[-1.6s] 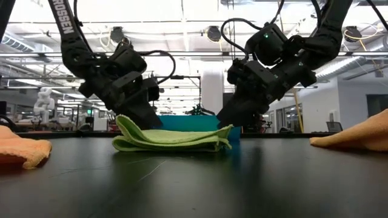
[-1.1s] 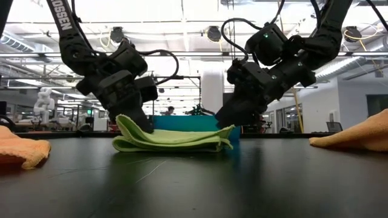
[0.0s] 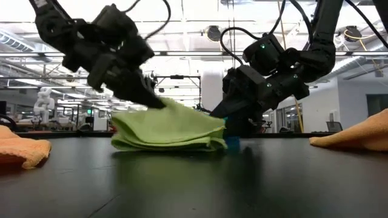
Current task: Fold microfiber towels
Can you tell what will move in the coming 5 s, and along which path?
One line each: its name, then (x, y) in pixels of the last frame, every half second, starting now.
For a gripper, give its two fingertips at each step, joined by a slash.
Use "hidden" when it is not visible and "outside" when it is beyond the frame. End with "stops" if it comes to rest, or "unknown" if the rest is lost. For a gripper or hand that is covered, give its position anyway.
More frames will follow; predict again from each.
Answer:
green microfiber towel: (169, 128) (167, 126) (164, 124) (169, 117) (185, 101) (198, 81) (194, 74) (202, 90) (202, 97) (213, 105) (213, 105)
left gripper: (165, 107)/(166, 105) (163, 105)/(164, 103) (160, 103)/(162, 101) (161, 96)/(163, 93) (166, 81)/(168, 79) (177, 61)/(179, 58) (181, 53)/(182, 50) (184, 73)/(186, 71) (182, 77)/(184, 75) (177, 82)/(179, 80) (182, 81)/(185, 78)
right gripper: (210, 115)/(224, 134) (208, 109)/(221, 126) (206, 102)/(218, 118) (205, 90)/(215, 102) (207, 70)/(213, 75) (215, 54)/(217, 56) (216, 54)/(218, 56) (217, 67)/(219, 69) (217, 75)/(219, 77) (221, 81)/(223, 83) (220, 79)/(222, 80)

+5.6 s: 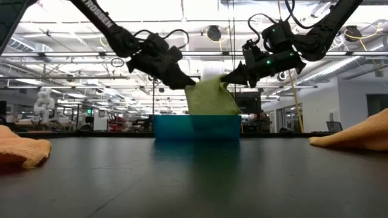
green microfiber towel: (213, 105) (215, 105) (213, 104) (205, 100) (198, 98) (201, 107) (202, 115) (201, 120) stops
left gripper: (196, 84)/(191, 88) (195, 89)/(194, 89) (192, 90)/(194, 87) (185, 83)/(187, 81) (179, 78)/(181, 75) (182, 92)/(184, 89) (183, 101)/(185, 98) (177, 107)/(179, 105) (175, 87)/(178, 85) (167, 47)/(169, 43) (153, 31)/(154, 25)
right gripper: (221, 79)/(222, 81) (221, 78)/(222, 80) (220, 78)/(221, 80) (217, 77)/(219, 78) (215, 77)/(217, 79) (218, 87)/(220, 89) (219, 99)/(221, 101) (219, 107)/(223, 111) (221, 91)/(224, 94) (241, 78)/(244, 80) (272, 90)/(272, 90)

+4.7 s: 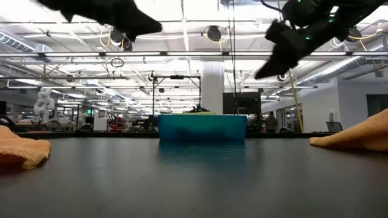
orange microfiber towel: (371, 134) (371, 134) (371, 134) (370, 134) (355, 132) (299, 124) (253, 112) (241, 99) (234, 90) (229, 84) (224, 79)
left gripper: (160, 31)/(162, 25) (148, 31)/(148, 24) (137, 31)/(136, 24) (136, 32)/(134, 24) (144, 31)/(142, 28) (188, 42)/(187, 55) (222, 59)/(213, 74) (221, 77)/(210, 88) (221, 78)/(214, 84) (203, 65)/(200, 69) (181, 51)/(180, 51)
right gripper: (255, 77)/(257, 79) (283, 99)/(282, 97) (309, 121)/(305, 116) (321, 137)/(315, 135) (297, 125)/(296, 124) (241, 72)/(243, 74) (224, 36)/(226, 38) (224, 13)/(226, 16) (227, 2)/(229, 2) (229, 0)/(231, 0) (230, 0)/(231, 0)

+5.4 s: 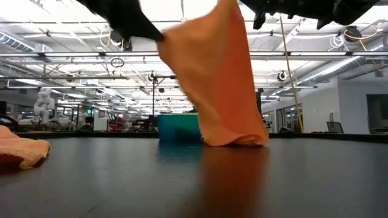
orange microfiber towel: (219, 76) (210, 74) (200, 73) (193, 77) (187, 85) (186, 83) (185, 80) (190, 90) (199, 109) (204, 121) (205, 123)
left gripper: (163, 39)/(165, 36) outside outside outside (122, 24)/(124, 21) outside outside outside outside (142, 78)/(144, 75) (141, 81)/(144, 78)
right gripper: (230, 0)/(232, 0) outside outside outside (244, 19)/(246, 21) outside outside outside outside (259, 78)/(262, 80) (271, 89)/(273, 91)

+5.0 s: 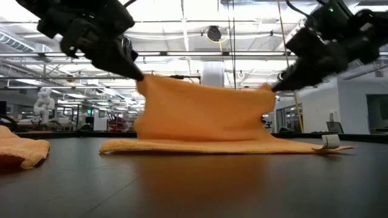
orange microfiber towel: (205, 123) (210, 123) (215, 124) (216, 142) (221, 144) (221, 144) (221, 144) (224, 143) (227, 138) (230, 136) (230, 135)
left gripper: (141, 81)/(144, 78) (136, 84)/(138, 80) (130, 87)/(133, 83) (130, 90)/(134, 86) (142, 85)/(147, 82) (158, 72)/(161, 68) (167, 73)/(170, 70) (181, 89)/(183, 85) (219, 88)/(218, 92) (249, 88)/(246, 98) (256, 96)/(252, 103)
right gripper: (271, 89)/(273, 91) (288, 92)/(287, 90) (305, 95)/(300, 89) (302, 105)/(293, 92) (284, 108)/(282, 102) (277, 128)/(274, 120) (274, 134)/(274, 135) (274, 133)/(276, 136) (262, 116)/(264, 118) (254, 102)/(256, 104) (254, 98)/(257, 101)

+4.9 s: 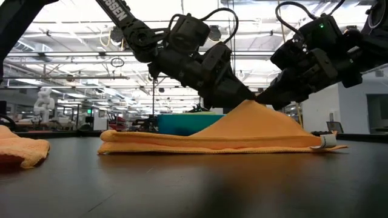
orange microfiber towel: (230, 136) (231, 134) (233, 131) (234, 127) (230, 123) (227, 121) (224, 118) (221, 113) stops
left gripper: (256, 97)/(252, 103) (258, 94)/(253, 102) (255, 97)/(253, 98) (254, 91)/(253, 91) (250, 82)/(249, 81) (246, 78)/(246, 76) (244, 73)/(243, 71) (238, 64)/(238, 63) (234, 65)/(233, 63) stops
right gripper: (254, 99)/(256, 102) (255, 94)/(257, 97) (252, 88)/(254, 91) (261, 95)/(273, 104) (279, 104)/(297, 116) (293, 111)/(309, 122) (296, 120)/(310, 129) (293, 117)/(302, 127) (291, 98)/(293, 111) (285, 84)/(283, 106) (278, 94)/(283, 107)

